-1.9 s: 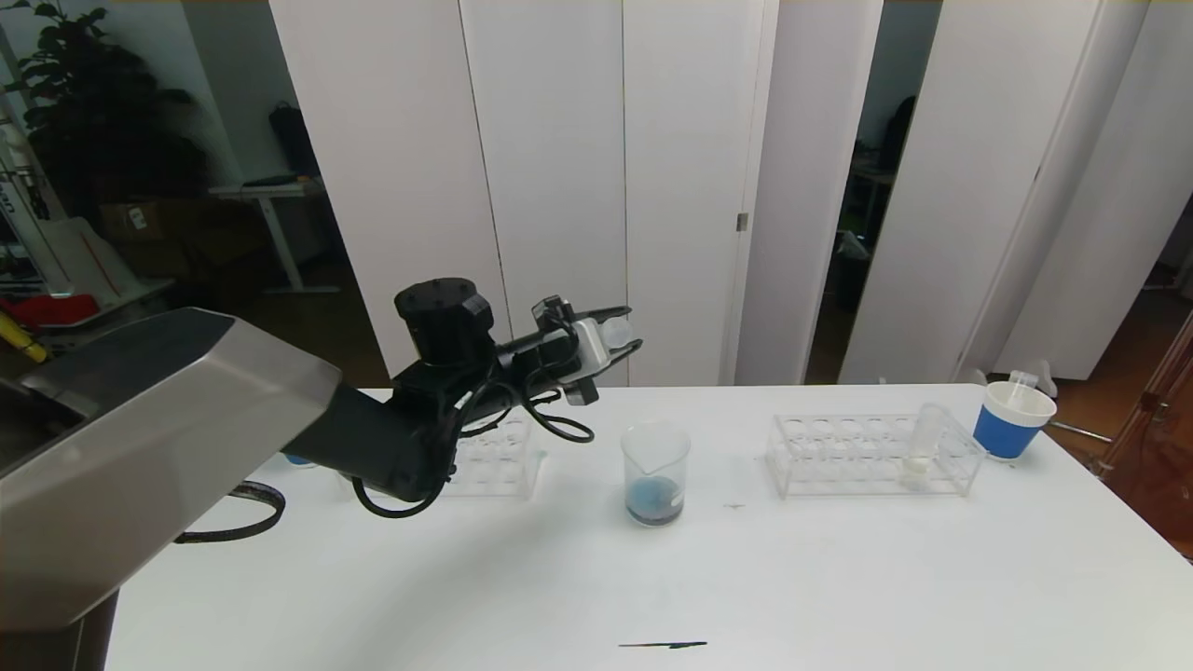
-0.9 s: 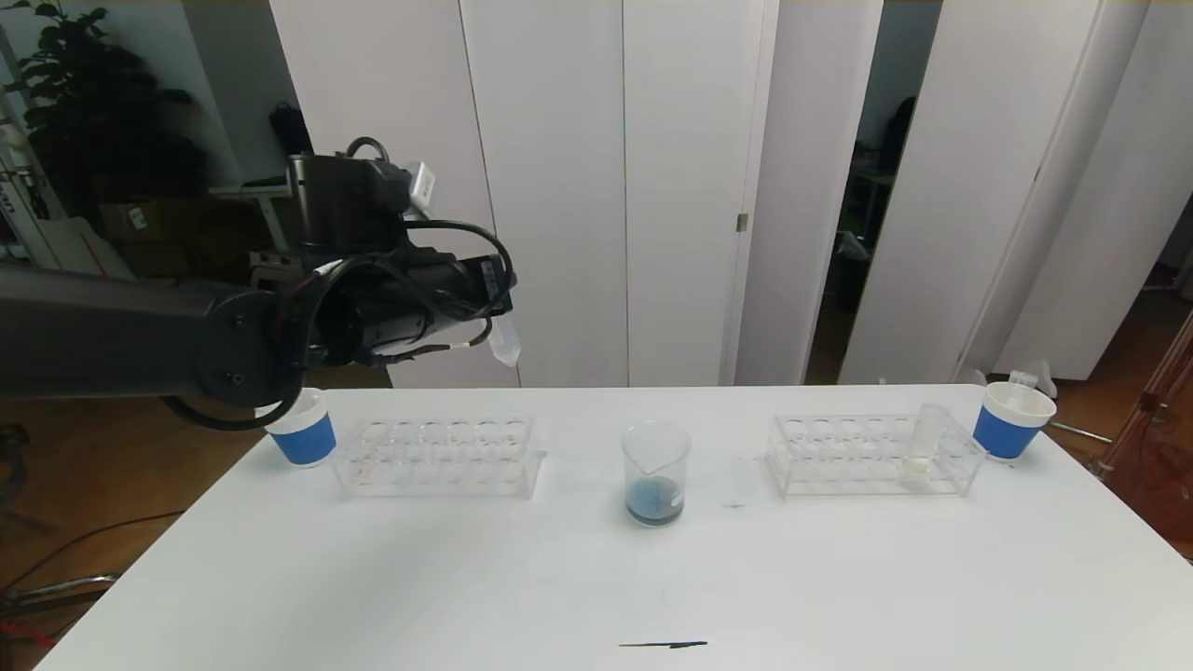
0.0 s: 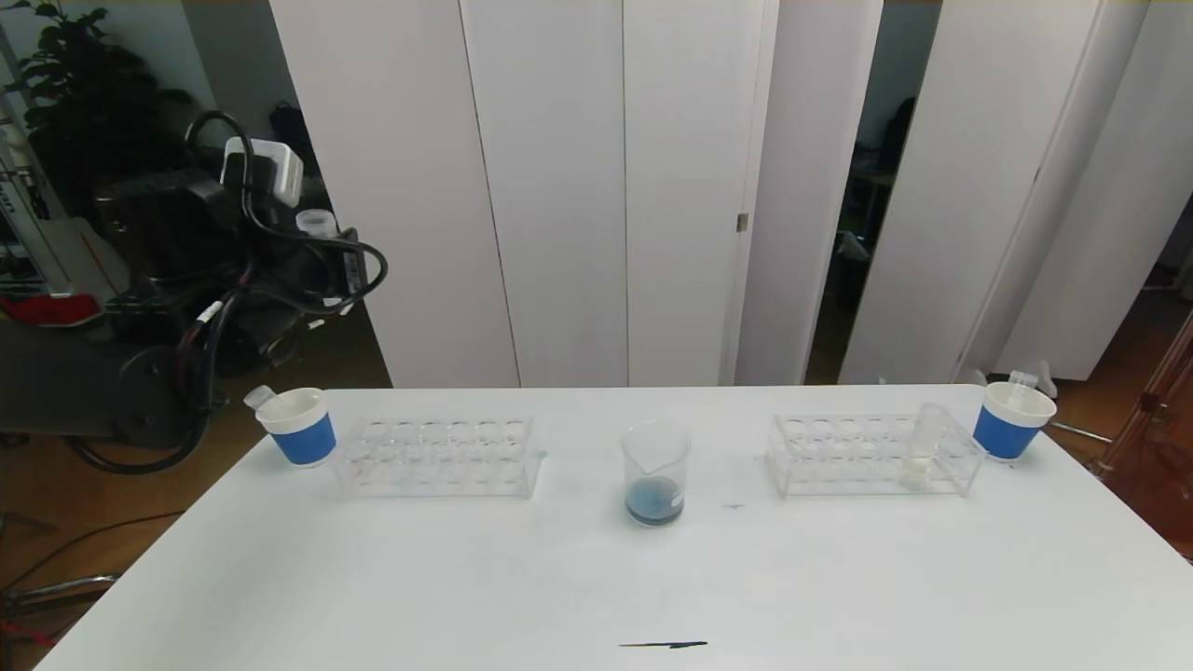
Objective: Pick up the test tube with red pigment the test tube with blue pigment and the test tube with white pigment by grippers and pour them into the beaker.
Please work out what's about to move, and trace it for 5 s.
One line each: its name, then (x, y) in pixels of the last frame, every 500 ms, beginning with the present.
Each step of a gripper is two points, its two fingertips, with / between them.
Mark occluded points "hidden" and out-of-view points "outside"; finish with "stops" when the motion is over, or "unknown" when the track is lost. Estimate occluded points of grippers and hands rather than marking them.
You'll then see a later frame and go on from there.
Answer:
clear empty test tube: (330, 270) (260, 304) (285, 365) (297, 386) (304, 398) (307, 408) stops
left gripper: (313, 242)/(354, 233) (241, 272)/(279, 264) (268, 335)/(302, 330) (282, 358)/(316, 356) (289, 367)/(327, 367) (273, 365)/(344, 362) (263, 334)/(343, 330) (174, 250)/(278, 242) outside outside outside

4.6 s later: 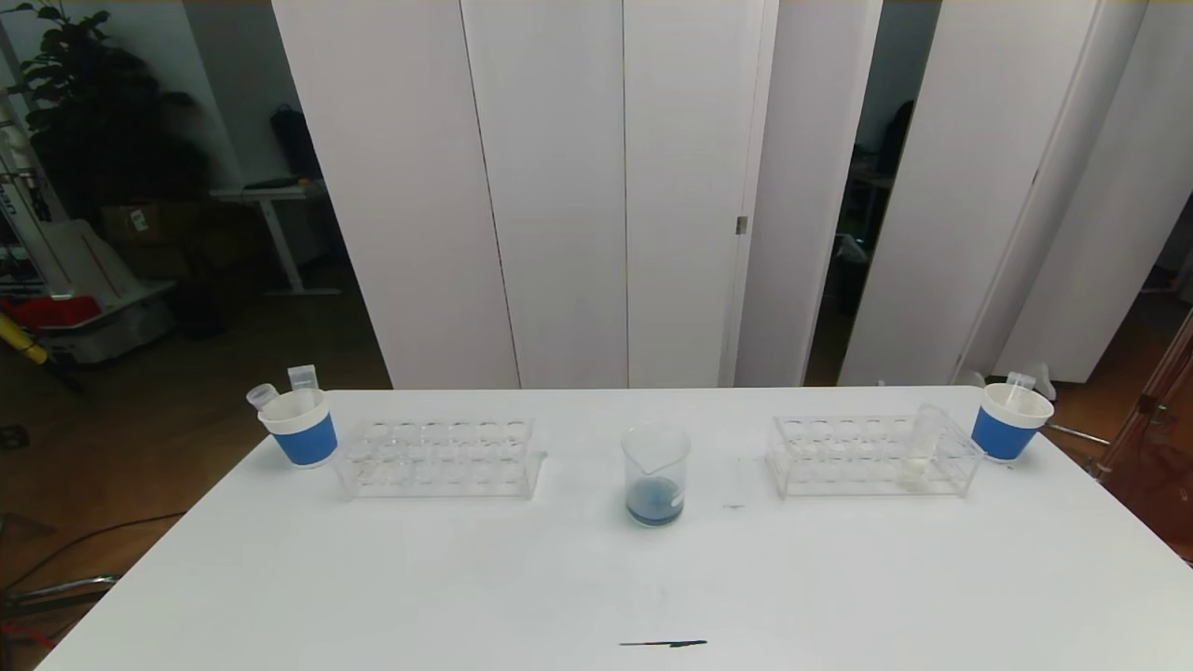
right gripper: outside outside outside outside outside outside outside outside (1098, 291)/(1186, 304) (989, 374)/(1089, 383) (947, 444)/(1043, 448)

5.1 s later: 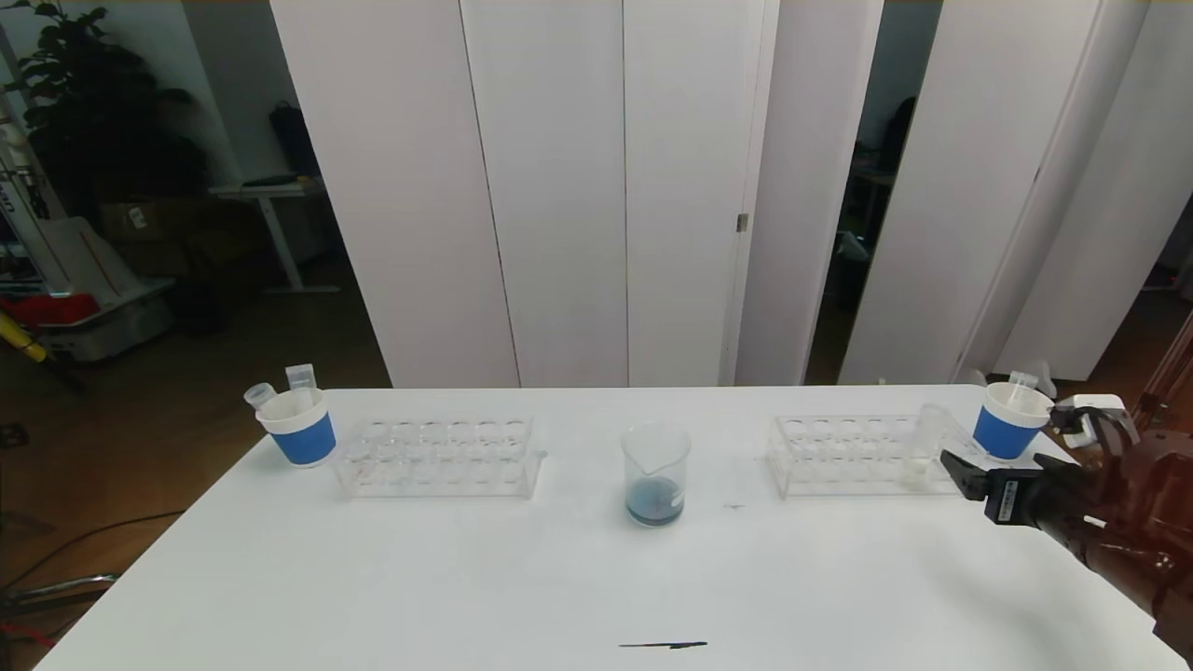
test tube with white pigment: (923, 447) (923, 447) (923, 447) (923, 447) (922, 446) (925, 433) (937, 388) (948, 306) (872, 230) (817, 248) (766, 281)
right gripper: (941, 453)/(1036, 457) (899, 431)/(985, 431) (876, 422)/(958, 419) (880, 421)/(943, 418) (896, 419)/(930, 419) (899, 406)/(934, 406) (910, 359)/(944, 361) (918, 281)/(956, 283) (842, 209)/(880, 208) (780, 228)/(814, 221) (721, 261)/(751, 248)

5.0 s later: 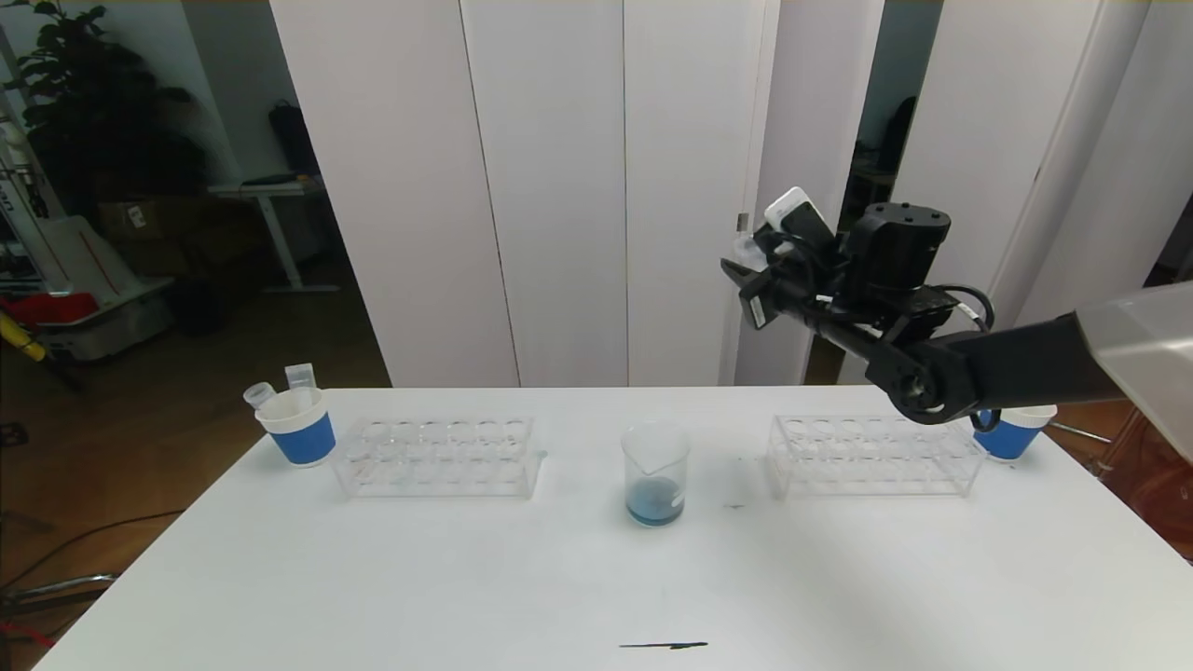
test tube with white pigment: (766, 281) (742, 305) (728, 329) (727, 332) (732, 340) (727, 330) (720, 327) (714, 325) (710, 326) stops
right gripper: (721, 261)/(751, 248) (692, 282)/(719, 267) (679, 313)/(701, 289) (676, 320)/(697, 292) (682, 331)/(702, 305) (678, 326)/(695, 298) (672, 328)/(686, 297) (666, 329)/(678, 297) (663, 332)/(673, 299) (663, 335)/(669, 304) (662, 338)/(666, 308)

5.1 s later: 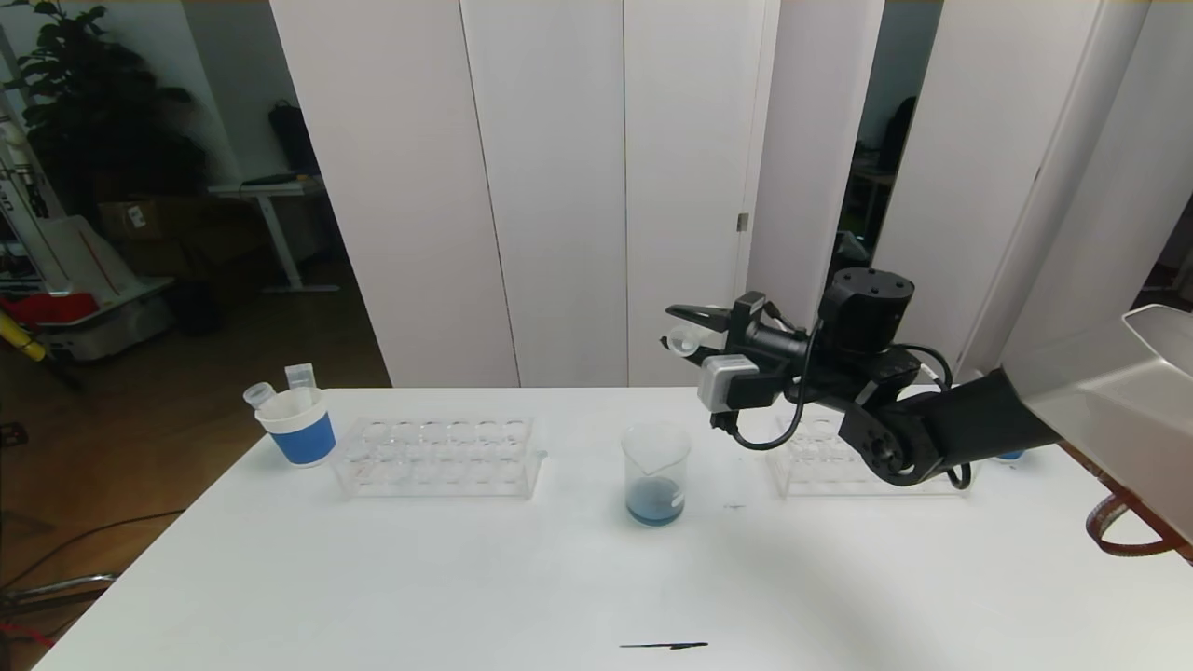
test tube with white pigment: (703, 330) (692, 331) (691, 331) (693, 330) (693, 326) (692, 322) (692, 319) (691, 305) (736, 255) hidden hidden
right gripper: (662, 339)/(665, 309) (654, 342)/(658, 313) (654, 341)/(657, 312) (656, 340)/(660, 312) (658, 338)/(661, 310) (658, 335)/(660, 308) (658, 333)/(658, 306) (657, 318)/(657, 289) (695, 251)/(711, 228) (776, 212)/(803, 196) (872, 207)/(904, 197)

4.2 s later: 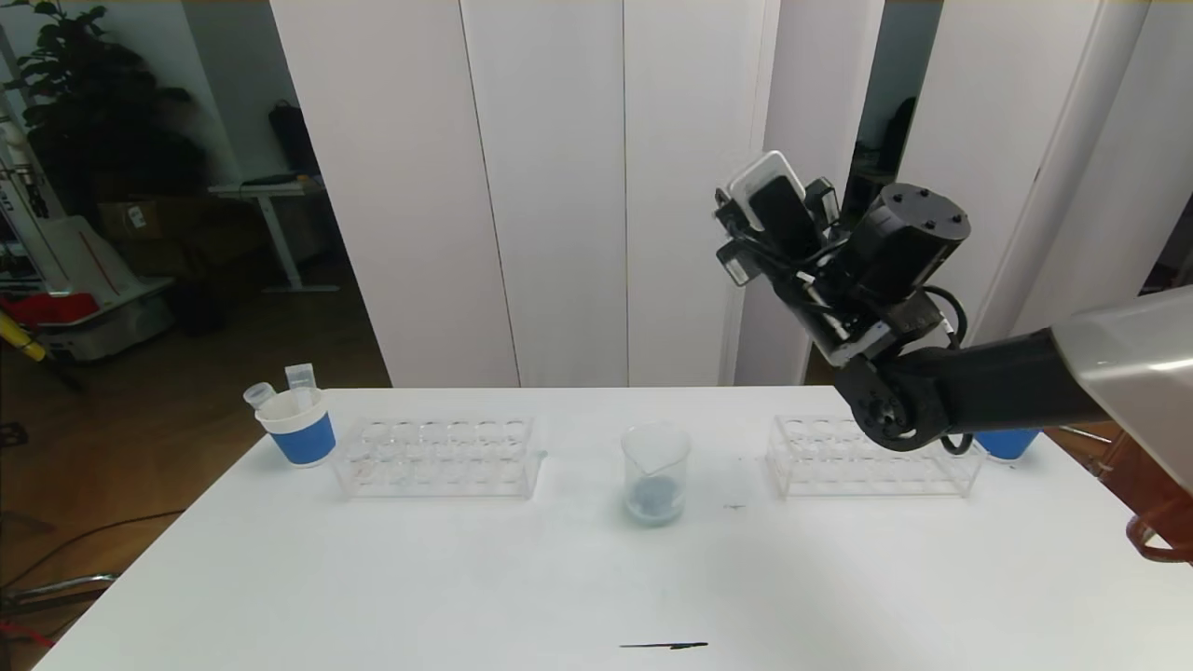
test tube with white pigment: (762, 227) hidden hidden hidden (1074, 312) (1063, 342) (1037, 364) (1017, 384) (1010, 393) stops
right gripper: (718, 214)/(742, 196) (814, 210)/(843, 196) (911, 205)/(944, 197) (997, 215)/(1034, 212) (1033, 278)/(1070, 278) (1025, 312)/(1061, 312) (1005, 331)/(1041, 331) (989, 350)/(1024, 350) (986, 350)/(1033, 350) (988, 340)/(1053, 341) (992, 326)/(1072, 328)

